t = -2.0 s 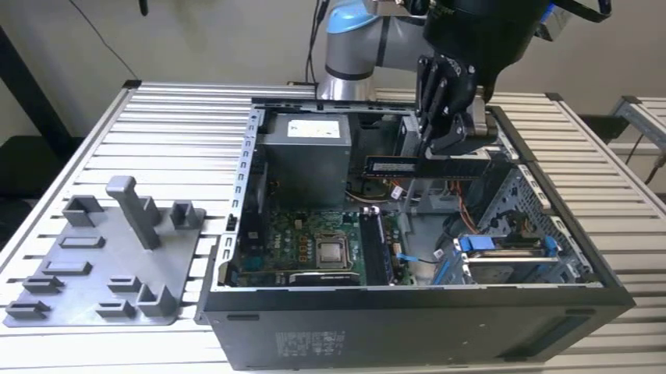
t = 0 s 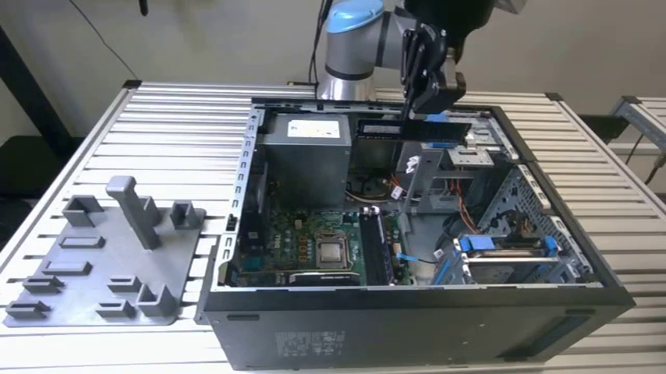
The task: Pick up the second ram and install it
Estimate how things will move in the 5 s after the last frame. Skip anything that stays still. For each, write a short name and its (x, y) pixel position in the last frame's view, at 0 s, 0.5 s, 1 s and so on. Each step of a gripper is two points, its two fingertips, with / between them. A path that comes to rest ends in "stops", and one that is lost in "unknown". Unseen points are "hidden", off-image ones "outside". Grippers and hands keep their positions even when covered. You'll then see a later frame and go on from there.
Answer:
RAM stick with white label: (413, 131) (412, 128) (411, 124) (409, 121) stops
gripper: (407, 131)/(408, 133) (403, 123)/(404, 125) (401, 118)/(402, 120) stops

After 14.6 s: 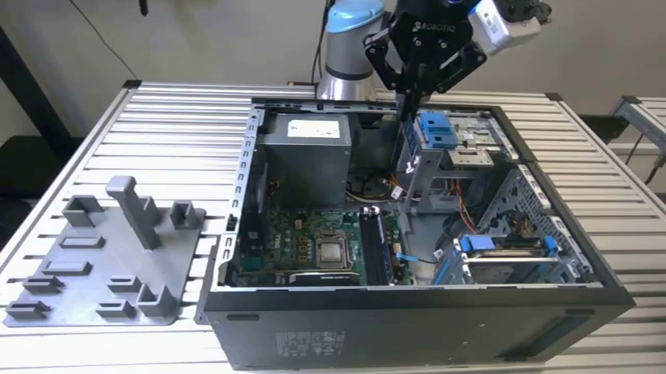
RAM stick with white label: (408, 124) (407, 128) (407, 133) (406, 138) (406, 142) (404, 148) (402, 152) (401, 157) (400, 161) stops
gripper: (406, 118)/(403, 118) (406, 122)/(402, 122) (406, 128)/(403, 128) (405, 132)/(402, 132) (403, 136)/(400, 136) (402, 141)/(399, 141) (400, 145)/(397, 144) (399, 150)/(396, 150) (398, 154)/(395, 154) stops

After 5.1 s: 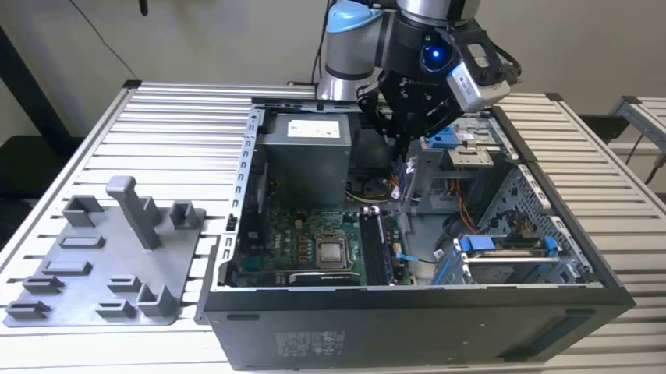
RAM stick with white label: (399, 165) (399, 166) (398, 169) (397, 172) (397, 176) (396, 180) (394, 186) (392, 192) (390, 197) (388, 202) (386, 207)
gripper: (398, 158)/(395, 158) (398, 159)/(395, 158) (397, 161)/(394, 161) (396, 164)/(393, 164) (396, 167)/(393, 167) (395, 171)/(392, 171) (394, 175)/(391, 175) (390, 180)/(387, 180) (389, 185)/(386, 185) (388, 189)/(385, 189) (386, 194)/(383, 194)

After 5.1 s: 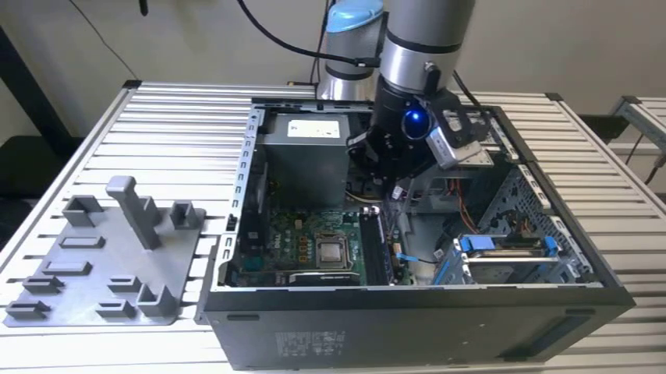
RAM stick with white label: (386, 208) (384, 213) (383, 218) (381, 224) (379, 230) (377, 231) (376, 233) (376, 236) (375, 238) stops
gripper: (386, 194)/(383, 194) (384, 199)/(381, 199) (382, 203)/(379, 203) (381, 209)/(378, 209) (378, 213)/(376, 213) (377, 215)/(374, 215) (375, 218)/(372, 218) (374, 220)/(372, 220) (374, 223)/(371, 223) (373, 227)/(371, 227) (374, 231)/(371, 231)

